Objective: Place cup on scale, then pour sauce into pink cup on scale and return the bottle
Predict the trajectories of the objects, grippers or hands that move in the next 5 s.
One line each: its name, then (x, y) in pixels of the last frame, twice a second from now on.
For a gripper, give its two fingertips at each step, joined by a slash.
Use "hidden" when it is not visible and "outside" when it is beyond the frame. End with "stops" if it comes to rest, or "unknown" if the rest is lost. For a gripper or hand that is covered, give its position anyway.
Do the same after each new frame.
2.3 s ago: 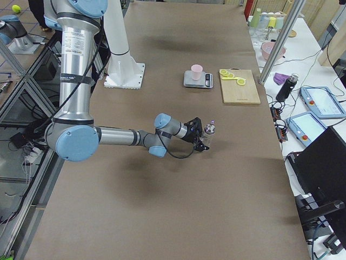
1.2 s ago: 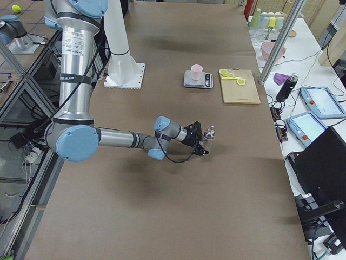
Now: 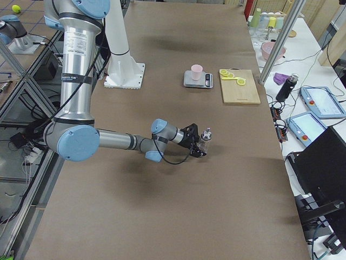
robot's right gripper: (205, 145)/(206, 155) (204, 145)/(205, 155) (203, 144)/(204, 155) (202, 142)/(204, 155) (195, 141)/(197, 155) (186, 143)/(188, 157) (184, 147)/(185, 162) (186, 157)/(188, 174) (196, 164)/(199, 184) (203, 163)/(205, 182) (200, 163)/(203, 181)

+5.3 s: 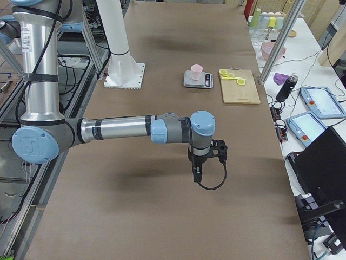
robot's right gripper: (195, 161)/(196, 180) (187, 163)/(186, 182) (186, 165)/(186, 183) (187, 164)/(187, 182) (186, 163)/(186, 181) (186, 162)/(186, 181) (186, 162)/(186, 181) (186, 162)/(187, 180) stops

